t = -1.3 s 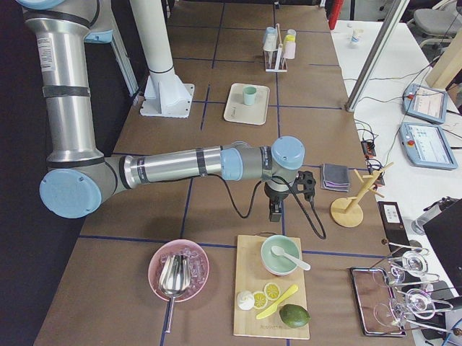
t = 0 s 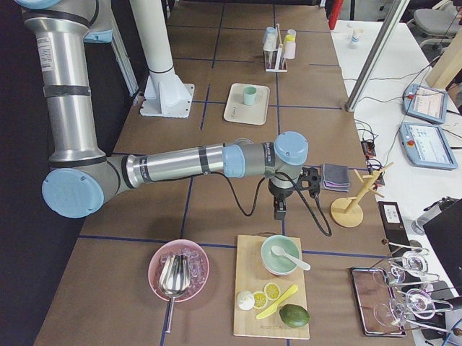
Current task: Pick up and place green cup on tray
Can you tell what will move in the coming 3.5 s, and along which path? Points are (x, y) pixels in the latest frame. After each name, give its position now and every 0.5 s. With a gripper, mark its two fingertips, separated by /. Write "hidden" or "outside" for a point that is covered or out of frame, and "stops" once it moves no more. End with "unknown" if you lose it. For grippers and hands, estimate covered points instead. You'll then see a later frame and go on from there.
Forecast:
robot's right gripper: (276, 192)/(277, 216) (277, 194)/(277, 219) (275, 198)/(275, 223) (266, 210)/(263, 235) (260, 218)/(257, 244) (262, 221)/(261, 247) stops

